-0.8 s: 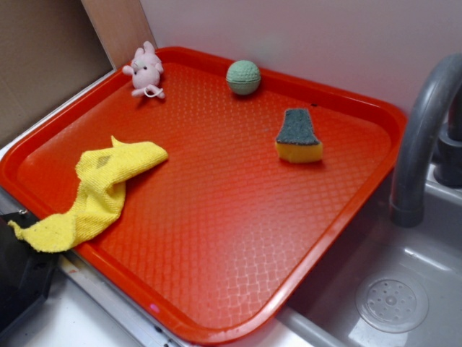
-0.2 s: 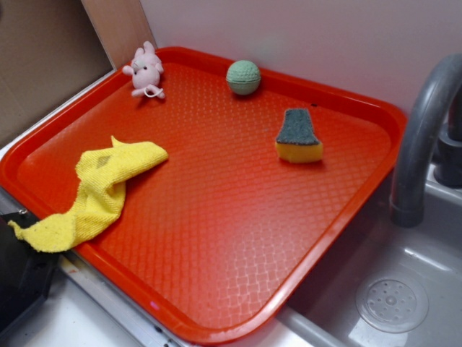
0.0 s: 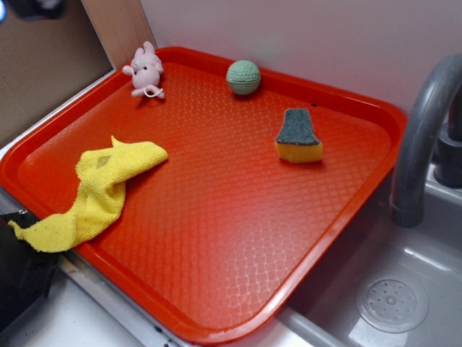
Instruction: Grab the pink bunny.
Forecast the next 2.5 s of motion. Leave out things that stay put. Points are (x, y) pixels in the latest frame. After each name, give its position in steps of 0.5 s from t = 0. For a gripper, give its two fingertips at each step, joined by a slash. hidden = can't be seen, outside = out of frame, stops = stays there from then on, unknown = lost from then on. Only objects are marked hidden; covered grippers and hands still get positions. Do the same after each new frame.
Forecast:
pink plush bunny: (146, 72) (146, 72) (146, 72) (146, 72) (146, 72) (128, 68)
robot's right gripper: (5, 5)/outside (102, 22)/(152, 5) (130, 31)/(176, 21) (121, 49)/(166, 46) (129, 71)/(167, 70) (122, 72)/(151, 73)

